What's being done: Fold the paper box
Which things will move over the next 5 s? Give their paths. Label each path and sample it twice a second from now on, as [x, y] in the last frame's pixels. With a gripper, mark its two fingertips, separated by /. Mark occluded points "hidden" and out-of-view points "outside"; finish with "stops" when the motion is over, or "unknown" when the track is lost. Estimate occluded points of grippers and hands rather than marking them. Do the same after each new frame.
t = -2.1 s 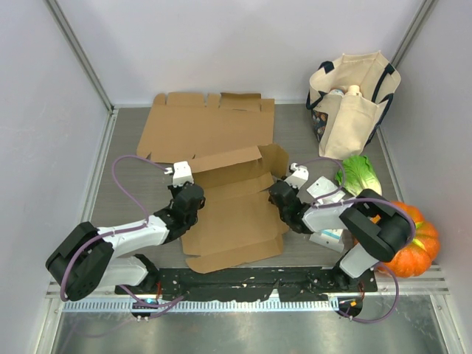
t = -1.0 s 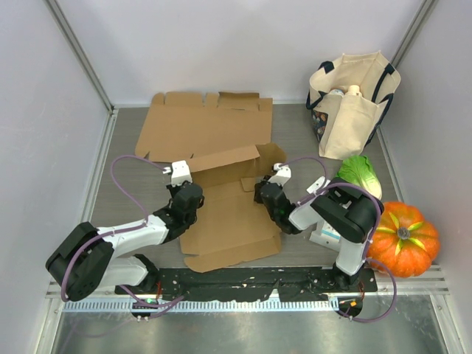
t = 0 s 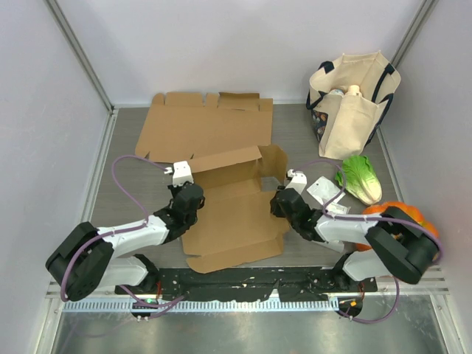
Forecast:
brown cardboard box: [233, 208] [233, 208] [233, 208] [233, 205] [225, 197] [220, 191] stops
robot's left gripper: [184, 182]/[185, 182] [184, 182]/[185, 182] [184, 182]/[185, 182] [185, 182]/[186, 182] [178, 184]/[191, 180] [238, 202]/[238, 202] [257, 202]/[257, 202] stops
robot's right gripper: [273, 200]/[278, 201] [285, 181]/[300, 181] [277, 175]/[281, 174] [276, 177]/[277, 177] [277, 177]/[278, 177] [276, 177]/[277, 177] [275, 178]/[276, 178] [273, 177]/[274, 177] [257, 183]/[262, 184] [279, 167]/[296, 167] [275, 176]/[288, 169]

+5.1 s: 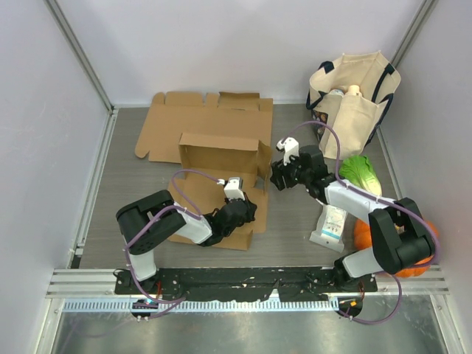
brown cardboard box: [219, 192] [219, 192] [218, 192] [218, 193] [220, 197] [221, 199] [222, 202] [224, 202] stops
robot's left gripper: [255, 204]/[255, 204] [255, 204]/[255, 204] [255, 204]/[255, 204] [253, 205]/[253, 205] [232, 198]/[240, 198] [173, 196]/[194, 190] [165, 189]/[180, 183] [177, 176]/[178, 176] [177, 176]/[178, 176] [180, 175]/[180, 175] [181, 175]/[181, 175]
robot's right gripper: [272, 179]/[283, 171] [257, 171]/[266, 160] [244, 172]/[255, 162] [249, 163]/[255, 161] [249, 159]/[251, 158] [247, 161]/[249, 160] [247, 163]/[249, 162] [248, 162]/[250, 161] [247, 163]/[248, 163] [242, 172]/[259, 166] [250, 176]/[263, 171]

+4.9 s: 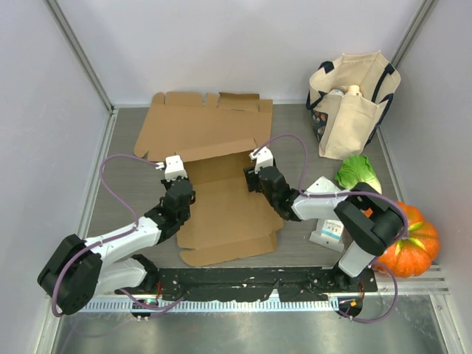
robot's left gripper: [181, 175]/[181, 174] [182, 175]/[182, 175] [181, 175]/[182, 175] [169, 175]/[188, 170] [163, 166]/[185, 156] [168, 176]/[181, 163] [178, 176]/[184, 170] [160, 176]/[177, 164] [216, 213]/[239, 223] [244, 236]/[260, 260] [247, 235]/[254, 246]
robot's right gripper: [249, 175]/[264, 169] [256, 177]/[259, 176] [249, 179]/[263, 174] [261, 179]/[279, 176] [262, 143]/[274, 145] [254, 145]/[262, 147] [255, 153]/[258, 154] [277, 157]/[296, 163] [275, 236]/[294, 235] [279, 237]/[279, 237] [277, 234]/[278, 234]

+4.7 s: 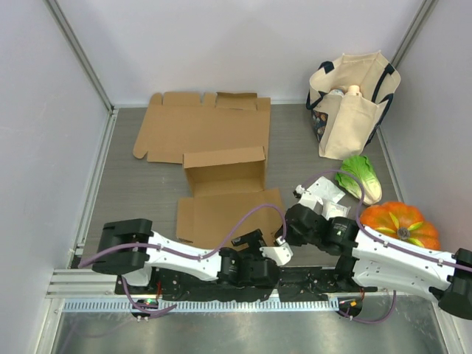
brown cardboard box: [229, 202] [219, 198] [204, 196] [209, 188] [208, 199] [207, 209] [209, 208] [208, 206] stops
clear packet with white and blue label: [330, 226] [330, 226] [330, 226] [330, 226] [330, 226] [330, 226] [325, 225] [295, 231] [239, 240] [224, 228] [216, 220]
robot's left gripper: [248, 238]/[261, 262] [247, 234]/[247, 234] [250, 200]/[250, 200] [211, 150]/[212, 149] [190, 162]/[190, 161] [187, 159]/[187, 159] [188, 160]/[188, 160] [187, 159]/[187, 159] [186, 155]/[187, 155] [187, 160]/[187, 160] [187, 162]/[187, 161]
robot's right gripper: [277, 235]/[278, 235] [271, 224]/[282, 225] [313, 144]/[341, 154] [278, 189]/[300, 183] [310, 205]/[338, 214] [323, 211]/[348, 222] [320, 216]/[341, 225] [295, 213]/[307, 216] [215, 224]/[232, 213] [245, 202]/[266, 188] [223, 249]/[232, 237]

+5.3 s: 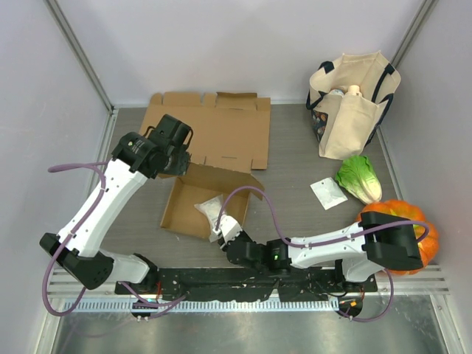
brown cardboard box: [209, 202] [209, 204] [209, 204] [209, 206] [207, 208] [208, 206] [212, 195] [223, 193] [230, 192] [233, 191] [233, 185]
clear packet with white and blue label: [216, 218] [216, 219] [214, 216] [211, 215] [210, 219] [211, 219] [216, 218] [228, 220] [236, 220] [240, 217] [239, 208]
robot's left gripper: [187, 162]/[187, 162] [187, 162]/[187, 162] [186, 163]/[187, 163] [187, 166]/[187, 166] [186, 166]/[187, 165] [159, 182]/[167, 152] [152, 185]/[176, 177] [163, 174]/[185, 168] [169, 166]/[184, 161] [173, 168]/[182, 165] [190, 164]/[190, 164]
robot's right gripper: [227, 241]/[232, 236] [222, 233]/[231, 225] [213, 214]/[225, 204] [242, 210]/[265, 194] [252, 195]/[269, 184] [256, 184]/[258, 183] [260, 178]/[261, 178] [271, 172]/[272, 172] [274, 164]/[274, 163] [274, 163]/[274, 162] [275, 157]/[276, 157]

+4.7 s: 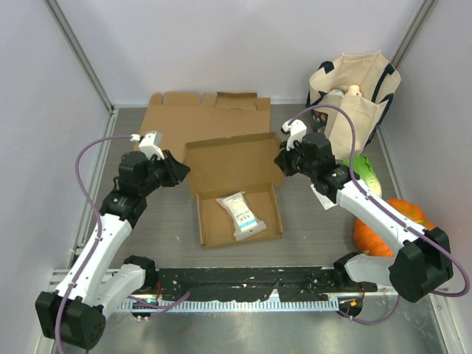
brown cardboard box: [235, 190] [232, 180] [234, 189] [232, 201] [232, 208] [232, 209] [231, 209] [232, 214] stops
clear packet with white and blue label: [241, 215] [238, 201] [240, 204] [238, 206] [238, 210] [238, 210] [238, 211] hidden hidden hidden hidden
robot's left gripper: [185, 168]/[188, 167] [190, 158]/[190, 158] [195, 168]/[196, 168] [198, 184]/[198, 184] [195, 193]/[195, 193] [195, 194]/[195, 194] [185, 207]/[199, 207] [185, 208]/[192, 209] [215, 220]/[221, 220] [192, 203]/[210, 199] [185, 206]/[202, 195]
robot's right gripper: [276, 160]/[277, 160] [270, 155]/[270, 155] [274, 166]/[274, 166] [272, 183]/[274, 182] [265, 214]/[282, 211] [261, 190]/[283, 185] [207, 195]/[230, 191] [210, 212]/[230, 209] [244, 221]/[265, 217] [266, 211]/[282, 213] [269, 210]/[279, 213]

